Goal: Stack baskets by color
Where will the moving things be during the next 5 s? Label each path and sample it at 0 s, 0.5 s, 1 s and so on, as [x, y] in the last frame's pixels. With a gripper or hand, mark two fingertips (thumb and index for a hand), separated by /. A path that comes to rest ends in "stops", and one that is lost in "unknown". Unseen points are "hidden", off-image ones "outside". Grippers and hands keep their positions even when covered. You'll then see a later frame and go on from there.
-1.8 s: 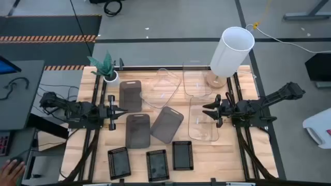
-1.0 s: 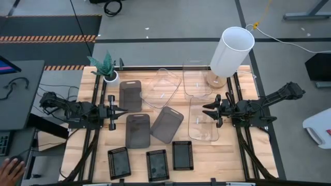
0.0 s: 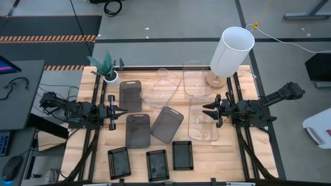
robot's left gripper: [128, 110]/[128, 111] [128, 110]/[128, 111] [128, 110]/[128, 111] [127, 109]/[127, 110] [127, 126]/[127, 126] [132, 115]/[133, 116] [142, 109]/[143, 114] [147, 108]/[147, 112] [142, 113]/[142, 117] [140, 116]/[140, 116] [137, 112]/[137, 112]

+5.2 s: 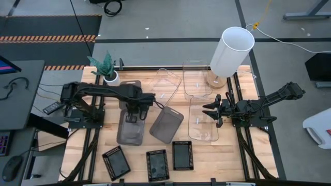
gray translucent basket: [131, 127] [127, 110] [123, 97] [125, 92] [127, 95] [128, 99] stops
robot's left gripper: [135, 109]/[135, 109] [127, 89]/[127, 89] [122, 79]/[122, 79] [125, 75]/[125, 75] [128, 81]/[128, 81] [128, 85]/[128, 85] [129, 86]/[129, 86] [126, 81]/[127, 86] [139, 82]/[140, 88] [160, 95]/[160, 101] [178, 102]/[177, 108]

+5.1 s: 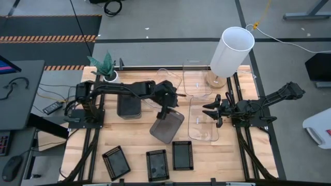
gray translucent basket: [129, 101] [129, 101] [129, 101] [129, 101] [129, 101] [129, 101] [129, 101] [129, 101] [129, 101] [128, 103] [127, 108]
gray translucent basket: [129, 103] [129, 103] [129, 103] [129, 103] [129, 103] [129, 103] [129, 103] [129, 103] [129, 103] [129, 105] [127, 109]
gray translucent basket: [167, 125] [167, 125] [167, 126] [165, 129] [168, 127] [168, 119] [163, 110] [145, 102] [129, 97] [125, 98] [126, 107]
robot's left gripper: [179, 105]/[177, 111] [182, 109]/[180, 114] [176, 109]/[175, 114] [173, 113]/[172, 116] [174, 109]/[174, 110] [170, 100]/[170, 100] [161, 89]/[161, 89] [141, 81]/[141, 81] [122, 77]/[122, 77] [121, 78]/[121, 78] [124, 89]/[124, 90]

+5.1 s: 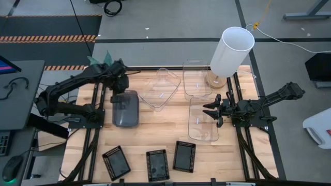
robot's left gripper: [124, 91]/[124, 91] [122, 90]/[122, 94] [137, 81]/[139, 89] [149, 85]/[150, 91] [158, 93]/[158, 99] [146, 96]/[146, 99] [134, 99]/[134, 100] [130, 102]/[130, 102] [127, 103]/[127, 103] stops
robot's right gripper: [203, 111]/[202, 106] [203, 111]/[202, 106] [203, 111]/[202, 106] [203, 111]/[202, 106] [203, 111]/[202, 106] [203, 111]/[202, 106] [203, 111]/[202, 106] [204, 108]/[204, 103] [207, 104]/[206, 99] [200, 99]/[202, 95] [199, 98]/[201, 94]

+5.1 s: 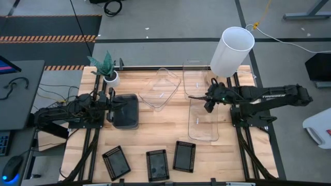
clear plastic basket: [203, 119] [203, 119] [203, 119] [203, 119] [199, 118] [197, 116] [200, 114] [200, 112] [193, 106] [185, 100] [175, 93]
robot's right gripper: [202, 98]/[205, 95] [212, 103]/[215, 98] [211, 104]/[215, 98] [209, 104]/[211, 100] [209, 104]/[209, 104] [210, 104]/[210, 103] [212, 99]/[212, 99] [211, 93]/[212, 93] [213, 90]/[213, 89] [207, 87]/[207, 87] [190, 77]/[190, 77]

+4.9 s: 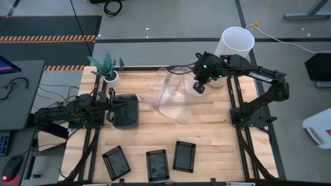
clear plastic basket: [179, 96] [164, 85] [160, 83] [162, 91] [165, 97] [168, 103] [171, 108] stops
clear plastic basket: [160, 89] [160, 89] [161, 90] [162, 94] [164, 100] [168, 105] [171, 109] stops
hand on the right: outside outside outside outside outside outside outside outside [207, 182]/[213, 169] [208, 173]/[213, 158] [209, 165]/[214, 152]
robot's right gripper: [194, 80]/[194, 80] [181, 72]/[182, 72] [180, 70]/[180, 70] [179, 80]/[179, 80] [179, 84]/[179, 84] [181, 88]/[181, 88] [180, 90]/[180, 88] [183, 86]/[184, 83] [188, 70]/[188, 66] [188, 64]/[189, 58] [190, 66]/[191, 60]

